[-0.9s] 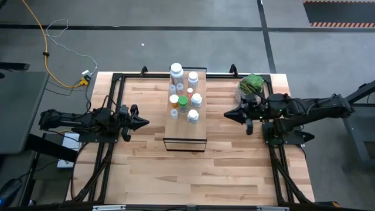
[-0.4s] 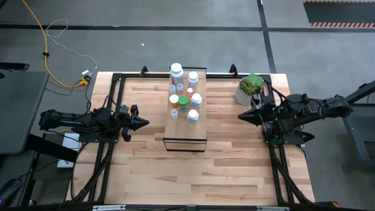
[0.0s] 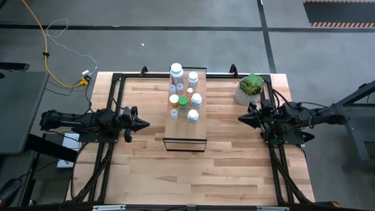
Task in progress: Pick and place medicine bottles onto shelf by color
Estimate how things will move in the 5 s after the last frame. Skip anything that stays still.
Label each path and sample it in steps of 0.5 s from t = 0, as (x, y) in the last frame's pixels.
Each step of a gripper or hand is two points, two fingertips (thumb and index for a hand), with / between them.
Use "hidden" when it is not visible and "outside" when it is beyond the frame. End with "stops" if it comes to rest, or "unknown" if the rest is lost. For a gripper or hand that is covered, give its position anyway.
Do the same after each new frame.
human hand: outside outside outside outside outside outside outside (0, 196)/(6, 192) (0, 190)/(10, 184) stops
robot's right gripper: (238, 119)/(238, 119) (238, 116)/(238, 116) (232, 119)/(232, 119) (231, 123)/(231, 123) stops

